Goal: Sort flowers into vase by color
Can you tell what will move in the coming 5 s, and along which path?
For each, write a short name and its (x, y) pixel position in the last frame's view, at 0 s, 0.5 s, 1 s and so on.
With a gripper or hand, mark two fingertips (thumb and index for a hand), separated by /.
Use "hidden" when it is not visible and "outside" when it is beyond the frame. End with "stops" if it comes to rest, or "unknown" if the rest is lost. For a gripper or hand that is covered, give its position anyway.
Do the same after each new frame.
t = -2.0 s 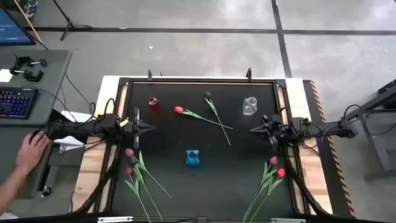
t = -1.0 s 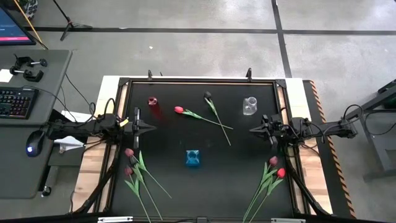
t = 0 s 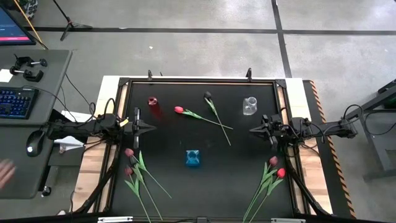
human hand: (0, 164)/(8, 159) (23, 139)/(32, 131) (20, 139)/(29, 131) (20, 139)/(29, 131) (20, 139)/(29, 131) (20, 139)/(29, 131) (17, 148)/(32, 138) outside outside outside outside

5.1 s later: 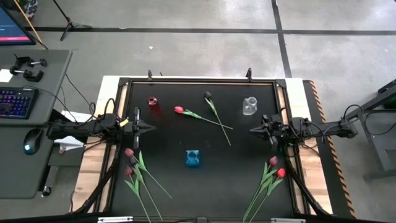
dark pink tulip: (144, 167) (144, 167) (144, 167) (144, 167) (144, 167) (144, 167) (145, 169) (148, 158) (150, 133) (154, 139) (148, 155)
left gripper: (157, 128)/(157, 127) (147, 123)/(147, 121) (130, 124)/(131, 123) (132, 163)/(139, 160) (132, 173)/(143, 166) (134, 173)/(145, 165) (139, 166)/(141, 164) (138, 158)/(139, 156) (143, 138)/(142, 136) (150, 143)/(150, 140) (142, 156)/(147, 150)

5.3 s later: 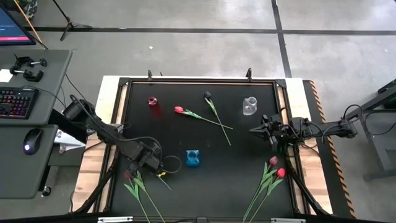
dark pink tulip: (145, 165) (145, 165) (145, 165) (145, 165) (145, 165) (145, 165) (145, 165) (151, 152) (153, 125) (148, 96) (142, 68)
left gripper: (137, 164)/(146, 157) (140, 168)/(149, 161) (142, 173)/(152, 165) (145, 177)/(155, 169) (147, 176)/(154, 171) (149, 175)/(153, 173) (149, 176)/(151, 174) (150, 166)/(152, 164) (150, 140)/(152, 139) (148, 110)/(149, 108) (146, 79)/(145, 77)

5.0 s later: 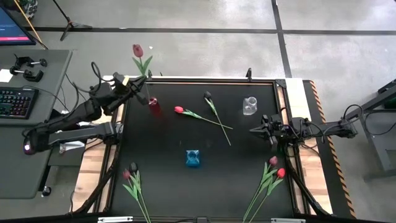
dark pink tulip: (142, 68) (145, 71) (148, 75) (149, 78) (150, 82) stops
left gripper: (146, 79)/(145, 77) (148, 83)/(147, 80) (149, 86)/(148, 83) (150, 89)/(148, 83) (150, 92)/(147, 83) (151, 103)/(149, 92) (145, 142)/(151, 133) (123, 176)/(137, 173) (126, 195)/(141, 190) (132, 202)/(145, 196) (134, 204)/(145, 199)

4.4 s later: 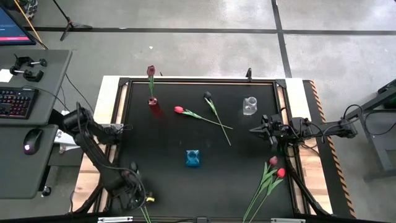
dark pink tulip: (136, 194) (136, 194) (136, 194) (137, 194) (137, 194) (140, 188) (148, 174) (158, 115) (132, 83) (133, 80) (142, 79)
black tulip: (139, 187) (139, 187) (139, 187) (140, 187) (141, 187) (143, 186) (149, 182) stops
left gripper: (132, 202)/(145, 196) (133, 204)/(145, 198) (139, 206)/(144, 204) (139, 206)/(143, 204) (140, 206)/(143, 205) (142, 200)/(144, 199) (145, 186)/(147, 183) (159, 125)/(158, 122) (138, 91)/(137, 89) (138, 87)/(137, 85) (146, 86)/(145, 84)

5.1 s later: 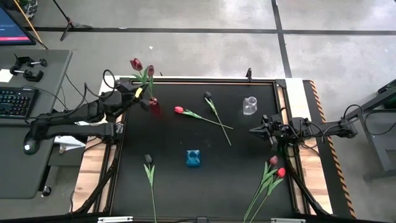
dark pink tulip: (144, 78) (147, 87) (146, 92) (143, 94) stops
left gripper: (147, 86)/(146, 84) (149, 94)/(148, 91) (153, 102)/(150, 94) (158, 121)/(157, 114) (176, 141)/(177, 133) (195, 129)/(195, 124) (195, 124)/(195, 118) (190, 121)/(191, 114) (184, 113)/(184, 106) stops
right gripper: (249, 130)/(249, 131) (249, 130)/(249, 131) (249, 130)/(249, 131) (249, 130)/(249, 131) (249, 130)/(249, 131) (251, 123)/(251, 124) (246, 134)/(246, 136) (239, 155)/(240, 156) (233, 190)/(234, 191) stops

